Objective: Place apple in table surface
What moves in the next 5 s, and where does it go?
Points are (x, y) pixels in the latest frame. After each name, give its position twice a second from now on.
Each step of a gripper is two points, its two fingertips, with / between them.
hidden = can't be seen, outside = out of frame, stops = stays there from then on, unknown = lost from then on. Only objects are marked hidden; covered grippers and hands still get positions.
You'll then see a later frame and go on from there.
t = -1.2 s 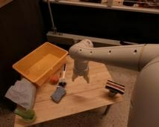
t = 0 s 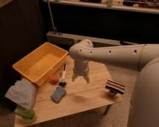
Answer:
robot's right gripper: (73, 79)/(88, 81) (73, 79)/(88, 81) (73, 79)/(88, 80) (72, 76)/(86, 71) (72, 75)/(83, 68) (65, 75)/(72, 66) (57, 76)/(63, 67) (57, 77)/(62, 68) (55, 78)/(63, 67) (53, 79)/(60, 67) (51, 82)/(58, 69)

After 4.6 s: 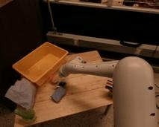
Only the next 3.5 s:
red apple: (54, 80) (54, 80) (54, 80) (57, 80) (68, 85) (78, 89) (79, 92) (79, 93)
robot's right gripper: (53, 80)/(60, 67) (51, 82)/(58, 70) (50, 82)/(54, 74) (53, 77)/(53, 76) (64, 79)/(65, 79) (76, 87)/(77, 85) (73, 93)/(81, 85) (73, 94)/(81, 86)

